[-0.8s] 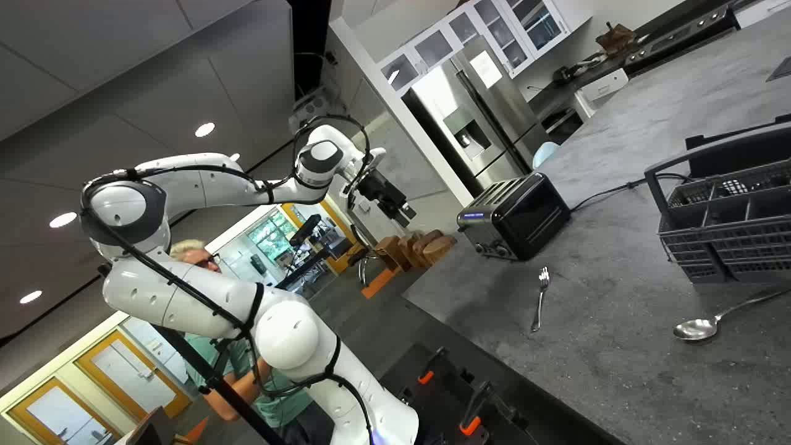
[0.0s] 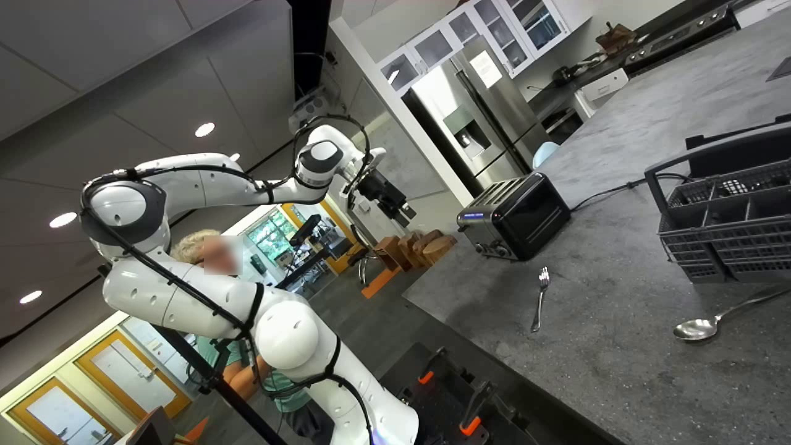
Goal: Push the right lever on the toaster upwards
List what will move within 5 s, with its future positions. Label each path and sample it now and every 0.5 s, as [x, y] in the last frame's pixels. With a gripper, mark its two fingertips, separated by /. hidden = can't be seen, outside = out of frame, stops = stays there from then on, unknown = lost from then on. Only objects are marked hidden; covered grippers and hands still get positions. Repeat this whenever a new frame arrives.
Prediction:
gripper: [414, 215]/[408, 224] [416, 217]/[407, 224] [428, 226]/[417, 230] [450, 243]/[438, 244] [457, 248]/[444, 249] [459, 244]/[450, 244] [463, 244]/[462, 244] [475, 256]/[474, 256] stops

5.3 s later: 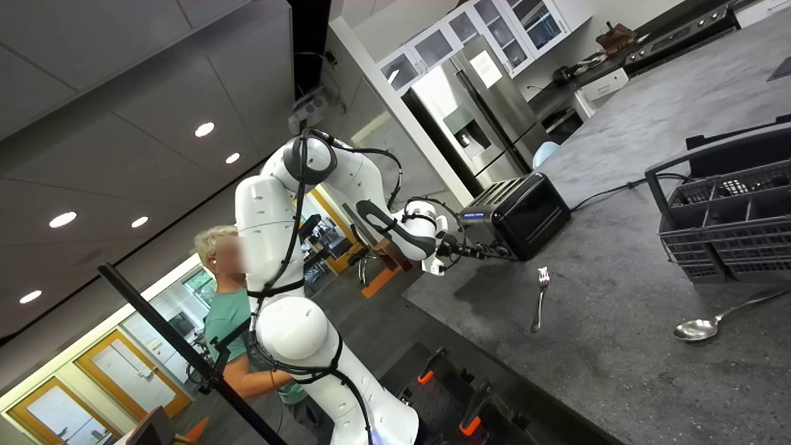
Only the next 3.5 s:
black toaster lever: [493, 245] [493, 245] [493, 245] [493, 245] [493, 245] [489, 237] [484, 230] [484, 230]
gripper: [482, 257]/[482, 257] [488, 257]/[488, 257] [491, 258]/[491, 258] [494, 256]/[493, 256] [497, 257]/[497, 257] [498, 257]/[497, 257] [486, 258]/[486, 258] [458, 248]/[458, 249]

